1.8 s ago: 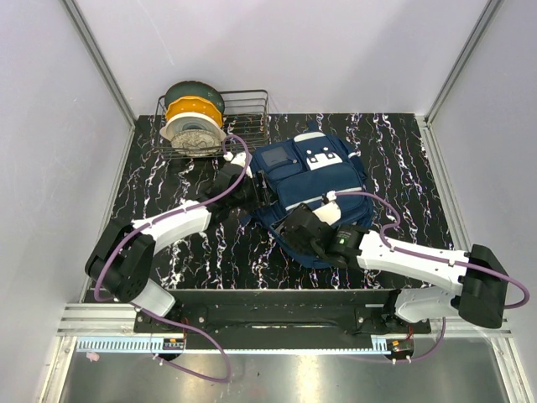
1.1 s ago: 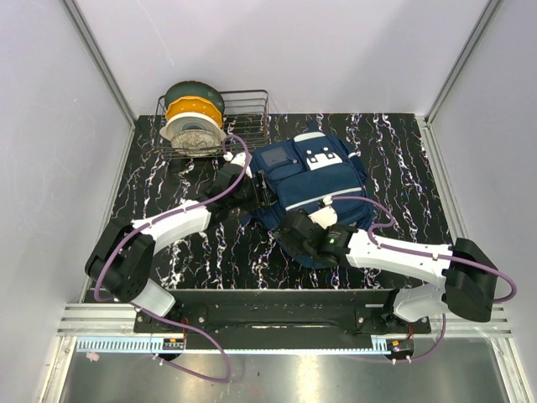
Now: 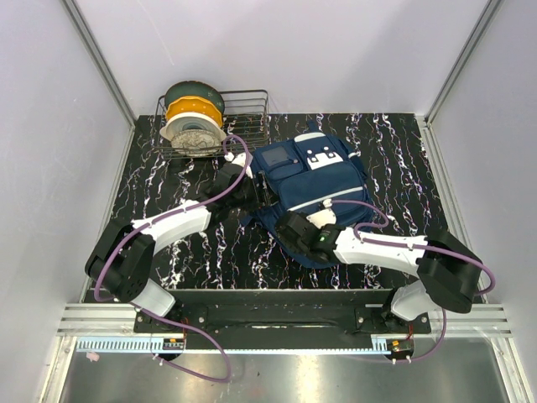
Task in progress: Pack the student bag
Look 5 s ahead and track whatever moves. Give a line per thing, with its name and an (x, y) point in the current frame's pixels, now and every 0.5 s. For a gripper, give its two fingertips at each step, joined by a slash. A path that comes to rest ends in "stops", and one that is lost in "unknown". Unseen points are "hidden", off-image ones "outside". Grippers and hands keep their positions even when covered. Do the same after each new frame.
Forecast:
navy blue backpack: (312, 196) (312, 195) (315, 196) (313, 197) (308, 198) (303, 199) (302, 200) (302, 201) (301, 201) (298, 203) (293, 205)
robot's left gripper: (263, 201)/(278, 199) (266, 200)/(277, 198) (264, 198)/(281, 195) (275, 197)/(275, 197) (264, 193)/(264, 193) (243, 187)/(260, 183) (249, 224)/(268, 221) (265, 220)/(276, 215) (273, 221)/(273, 220) (255, 211)/(255, 211) (227, 199)/(240, 193)
robot's right gripper: (280, 232)/(281, 233) (285, 231)/(285, 231) (297, 234)/(297, 234) (296, 237)/(296, 237) (306, 245)/(306, 245) (318, 249)/(318, 249) (312, 250)/(312, 250) (304, 251)/(304, 251) (302, 250)/(302, 250) (307, 248)/(307, 248) (314, 249)/(314, 249)

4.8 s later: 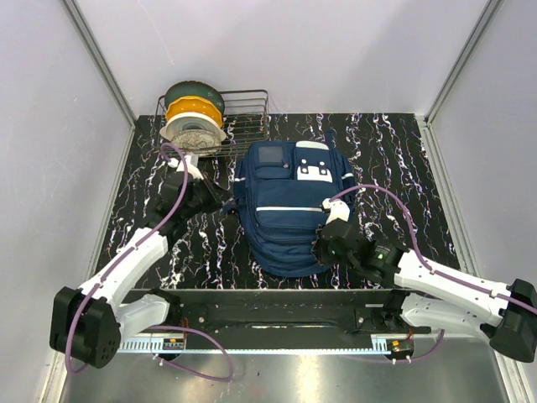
navy blue backpack: (293, 205) (293, 205) (293, 205) (293, 206) (292, 206) (291, 206) (282, 208) (275, 210) (274, 210) stops
robot's left gripper: (231, 195)/(232, 195) (240, 218)/(257, 213) (258, 236)/(276, 232) (262, 239)/(278, 234) (257, 241)/(275, 234) (265, 234)/(265, 234) (235, 224)/(235, 224) (227, 226)/(227, 226) (212, 232)/(229, 222) (235, 254)/(253, 242) (237, 242)/(239, 240)
robot's right gripper: (315, 249)/(315, 249) (311, 248)/(311, 248) (305, 250)/(305, 250) (304, 250)/(304, 250) (303, 249)/(303, 249) (304, 250)/(304, 250) (313, 250)/(313, 250) (317, 236)/(317, 236) (314, 240)/(314, 240) (301, 250)/(301, 250) (291, 257)/(291, 257)

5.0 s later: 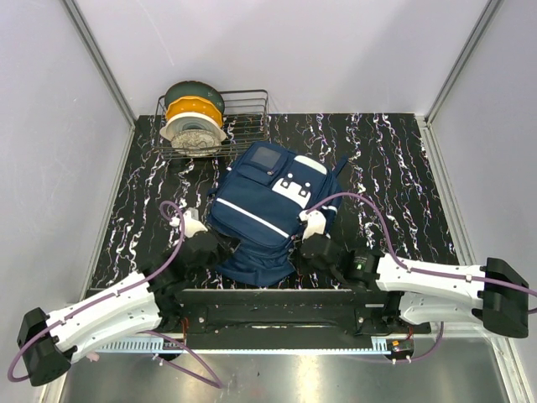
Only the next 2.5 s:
navy blue backpack: (271, 212) (266, 217) (268, 217) (290, 212) (307, 211) (307, 211)
robot's left gripper: (237, 241)/(238, 240) (229, 238)/(229, 238) (227, 241)/(227, 241) (257, 242)/(268, 239) (249, 230)/(274, 230) (215, 204)/(244, 202)
robot's right gripper: (291, 257)/(291, 257) (304, 239)/(304, 239) (311, 231)/(311, 231) (337, 217)/(337, 217) (352, 207)/(369, 214) (365, 198)/(391, 210)

